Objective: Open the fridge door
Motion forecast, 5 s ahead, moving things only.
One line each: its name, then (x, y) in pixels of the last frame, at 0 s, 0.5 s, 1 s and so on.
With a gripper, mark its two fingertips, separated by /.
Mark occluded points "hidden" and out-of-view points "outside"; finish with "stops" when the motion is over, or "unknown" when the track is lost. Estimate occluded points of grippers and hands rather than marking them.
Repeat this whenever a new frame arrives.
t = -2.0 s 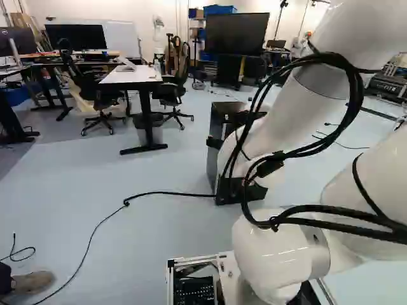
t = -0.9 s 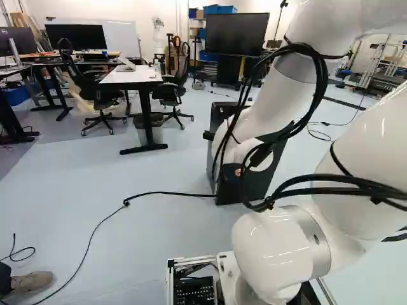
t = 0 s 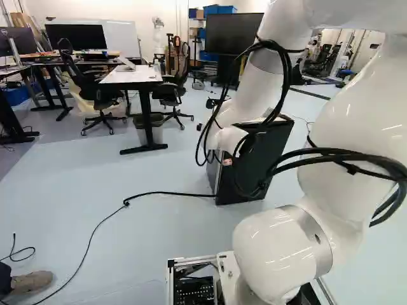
robot gripper: (224, 119)/(242, 128) (225, 116)/(237, 129) (227, 116)/(233, 133) (229, 117)/(231, 137) (230, 119)/(230, 139) (232, 120)/(230, 140) (233, 120)/(231, 140) (233, 120)/(231, 140) (234, 119)/(232, 140) (238, 122)/(236, 142) (247, 128)/(244, 149)

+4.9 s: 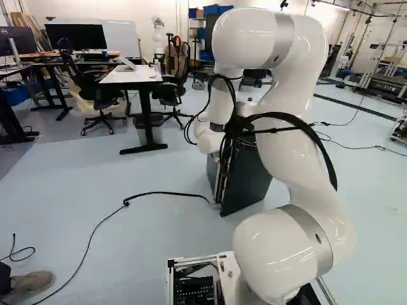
black mini fridge door: (254, 167) (259, 173) (266, 177) (277, 181) (287, 184) (292, 184) (298, 185) (304, 184) (309, 184) (313, 183) (315, 181)
long black cable: (126, 203) (126, 203) (126, 203) (128, 204) (134, 209) (137, 212) (141, 215) (145, 219) (150, 224) (155, 229) (159, 234)
robot gripper: (245, 126)/(242, 147) (255, 135)/(252, 156) (268, 142)/(263, 164) (294, 150)/(288, 174) (315, 156)/(308, 180) (326, 157)/(319, 182) (337, 158)/(329, 184) (348, 159)/(341, 185) (355, 159)/(349, 186) (361, 161)/(355, 186) (368, 160)/(360, 186)

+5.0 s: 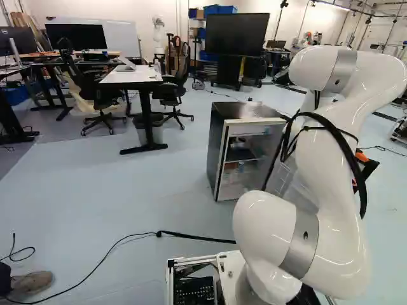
long black cable: (159, 234) (159, 234) (159, 234) (159, 234) (160, 235) (165, 238) (169, 242) stops
robot gripper: (368, 160)/(360, 186) (362, 156)/(355, 183) (353, 151)/(347, 177) (345, 145)/(339, 170) (339, 141)/(333, 165) (340, 140)/(334, 165) (341, 140)/(334, 164) (336, 138)/(330, 161) (329, 136)/(324, 159) (321, 134)/(316, 157) (311, 134)/(309, 156)

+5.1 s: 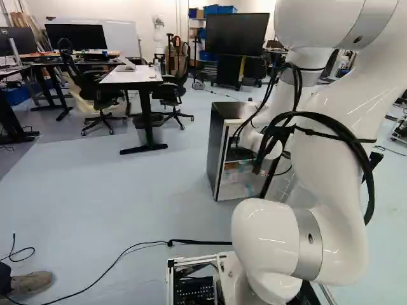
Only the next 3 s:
robot gripper: (308, 133)/(308, 156) (306, 133)/(307, 156) (288, 132)/(296, 152) (261, 132)/(280, 144) (241, 133)/(266, 139) (231, 134)/(258, 136) (228, 135)/(256, 136)

